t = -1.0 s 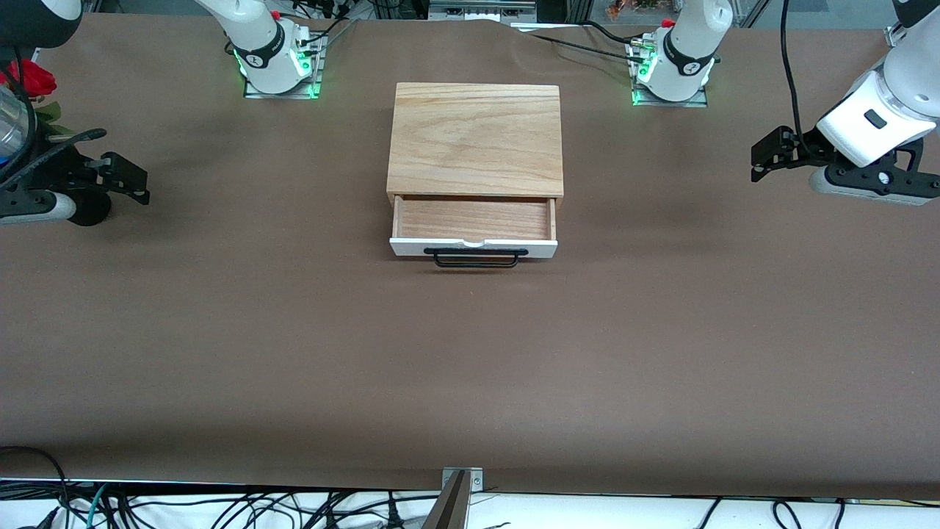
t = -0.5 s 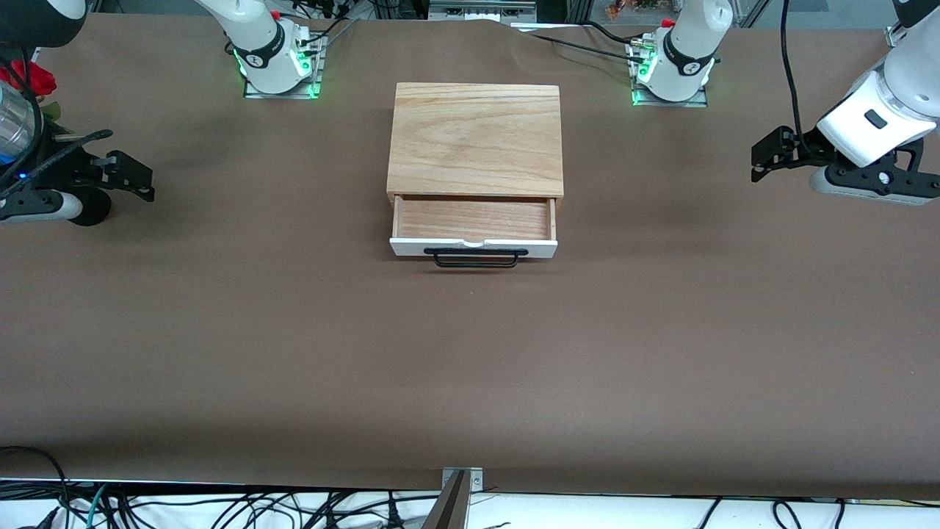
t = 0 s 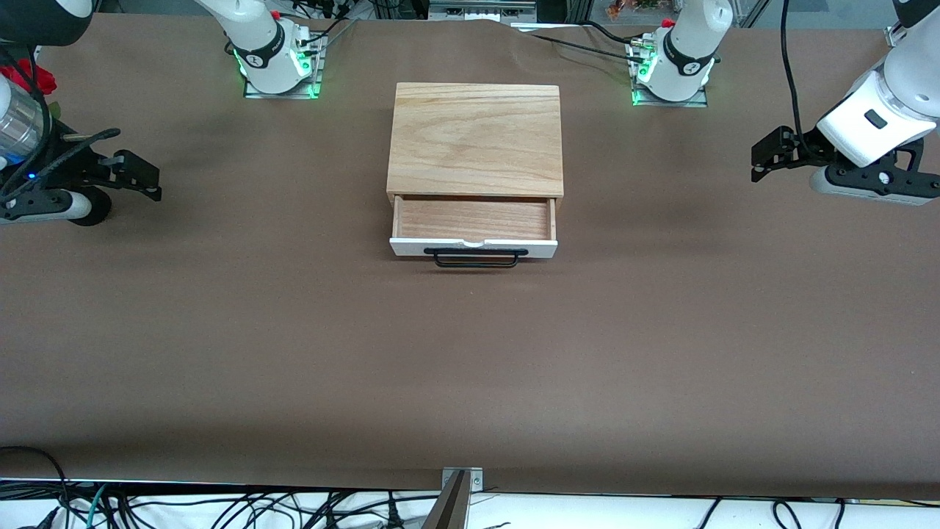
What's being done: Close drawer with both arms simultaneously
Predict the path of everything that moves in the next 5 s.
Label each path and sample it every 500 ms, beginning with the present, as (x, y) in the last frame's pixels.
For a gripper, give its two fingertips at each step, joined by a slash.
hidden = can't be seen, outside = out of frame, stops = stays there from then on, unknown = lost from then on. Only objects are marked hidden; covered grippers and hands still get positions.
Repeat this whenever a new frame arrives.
robot's left gripper: (755, 176)/(815, 185) (756, 176)/(815, 185) (756, 176)/(815, 185) (756, 176)/(815, 185) (756, 176)/(815, 185) (755, 176)/(815, 185) (695, 176)/(746, 190) (592, 240)/(626, 248) (510, 258)/(543, 267) (503, 248)/(536, 257) (505, 225)/(537, 234)
robot's right gripper: (96, 200)/(156, 195) (102, 200)/(161, 195) (102, 200)/(161, 195) (103, 200)/(162, 195) (103, 200)/(163, 195) (134, 204)/(187, 197) (234, 248)/(274, 239) (334, 285)/(367, 280) (406, 276)/(439, 271) (407, 261)/(439, 257) (409, 235)/(441, 230)

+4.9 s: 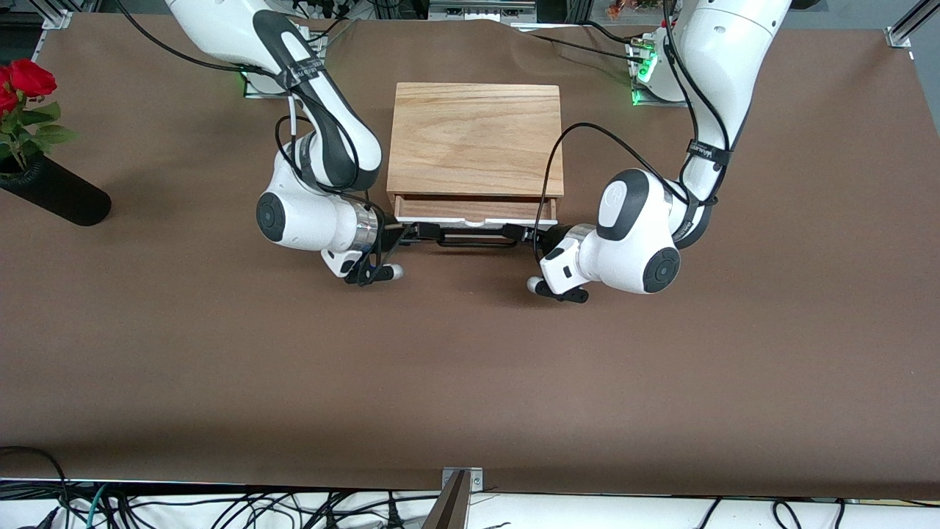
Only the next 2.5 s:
robot's left gripper: (504, 230)/(537, 239) (507, 210)/(539, 220) (509, 200)/(541, 211) (534, 217)/(568, 229) (633, 235)/(679, 251) (724, 230)/(781, 240)
robot's right gripper: (409, 241)/(441, 236) (409, 220)/(441, 214) (411, 215)/(444, 209) (382, 233)/(417, 225) (233, 257)/(277, 250) (144, 227)/(199, 223)

